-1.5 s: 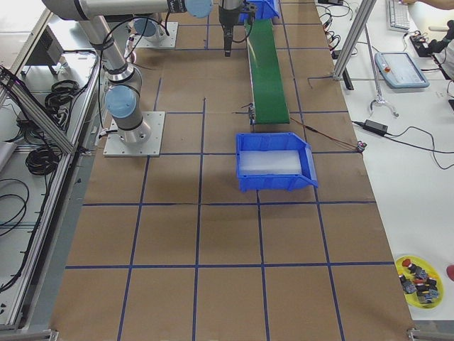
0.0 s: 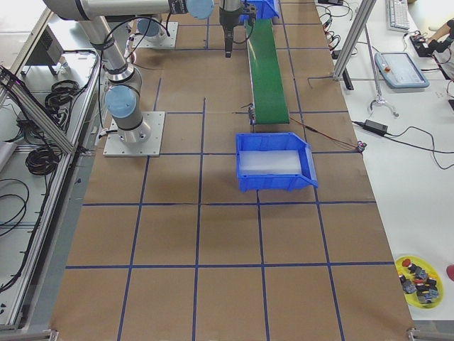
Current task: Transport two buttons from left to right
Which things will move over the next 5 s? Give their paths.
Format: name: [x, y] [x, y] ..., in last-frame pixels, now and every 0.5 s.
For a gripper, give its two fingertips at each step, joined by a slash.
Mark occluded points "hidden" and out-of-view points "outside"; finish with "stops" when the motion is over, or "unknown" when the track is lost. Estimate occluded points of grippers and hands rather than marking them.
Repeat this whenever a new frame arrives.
robot's left gripper: outside outside outside outside [242, 1]/[241, 7] [241, 7]/[240, 14] [241, 8]/[240, 15] [240, 10]/[240, 13] outside outside outside

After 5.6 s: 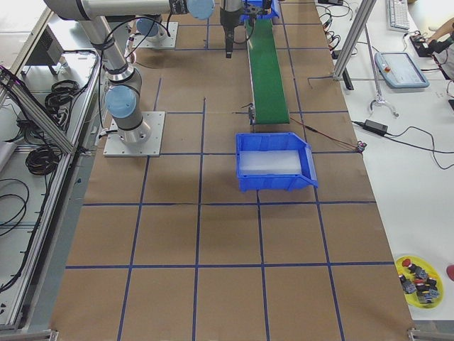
yellow-capped push button: [265, 11] [262, 20] [260, 27] [260, 30] [260, 33] [261, 35] [261, 38] [262, 40] [262, 42] [262, 44] [262, 47]
robot's left gripper: [263, 13]/[265, 17] [260, 20]/[261, 24] [261, 30]/[261, 33] [262, 28]/[263, 33] [264, 7]/[266, 16] outside outside outside outside outside/[254, 5] [254, 4]/[254, 12]

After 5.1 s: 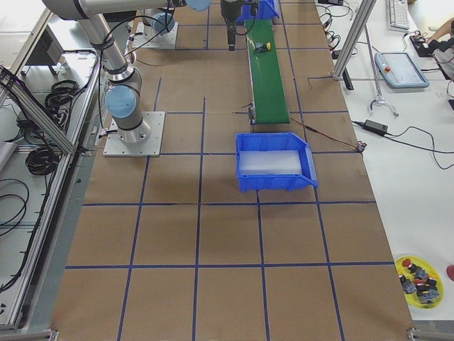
yellow-capped push button: [262, 47] [263, 49] [263, 52] [264, 54] [264, 56] [264, 58] [265, 61] [265, 63] [265, 65] [266, 67] [266, 70]
red-capped push button: hidden hidden hidden hidden hidden hidden [263, 6] [262, 14] [260, 22] [260, 25] [260, 26]
robot's left gripper: [254, 5]/[254, 12] [254, 9]/[254, 15] [255, 8]/[255, 11] outside outside outside [263, 11]/[262, 15] [262, 23]/[262, 27] [261, 26]/[261, 30] [261, 25]/[261, 29] [263, 13]/[263, 21]

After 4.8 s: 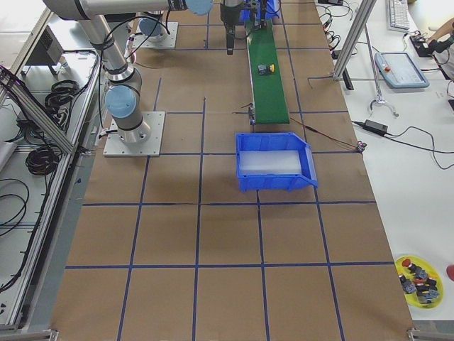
yellow-capped push button: [266, 69] [266, 72] [267, 75] [267, 78] [268, 80] [268, 83] [269, 87] [269, 90] [270, 92] [273, 91] [276, 91]
red-capped push button: [260, 26] [260, 28] [260, 29] hidden hidden hidden hidden hidden hidden hidden [264, 50]
robot's left gripper: [262, 20]/[262, 26] [262, 2]/[262, 10] outside outside stops
robot's right gripper: [231, 42]/[230, 55] [232, 44]/[231, 57] [238, 46]/[238, 60] [256, 51]/[257, 65] [269, 62]/[270, 76] [280, 70]/[280, 84] [276, 74]/[277, 88] [270, 82]/[271, 95] [266, 90]/[266, 100] [268, 89]/[269, 95] [273, 84]/[273, 90]

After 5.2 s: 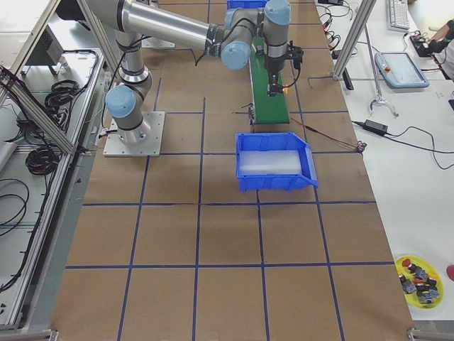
yellow-capped push button: [277, 90] [272, 116] [267, 142] [262, 159] [258, 163] stops
red-capped push button: [264, 50] [264, 52] [265, 55] [266, 58] [266, 61] [266, 63] [267, 66] [267, 69] [268, 73] [268, 76] [269, 79]
robot's right gripper: [272, 96]/[272, 103] [263, 133]/[264, 141] [258, 152]/[259, 160] [256, 160]/[257, 168] [253, 162]/[254, 170] [254, 157]/[256, 174] [266, 148]/[268, 166] [273, 111]/[273, 129] [273, 68]/[274, 81] [267, 54]/[267, 66] [268, 56]/[269, 67]

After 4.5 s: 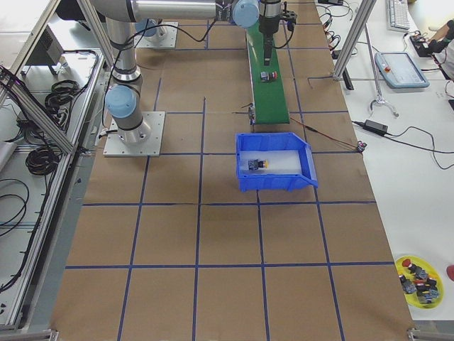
red-capped push button: [268, 76] [269, 79] [269, 82] [270, 85] [271, 88] [275, 89] [279, 90] [283, 103] [288, 127] [293, 151] [291, 160]
robot's right gripper: [267, 54]/[267, 66] [268, 56]/[269, 67] [267, 64]/[268, 76] [270, 72]/[270, 84] [271, 83]/[271, 95] [267, 92]/[266, 100] [269, 92]/[269, 98] [286, 101]/[287, 109] [290, 134]/[291, 143] [291, 155]/[293, 163] [284, 161]/[285, 169]

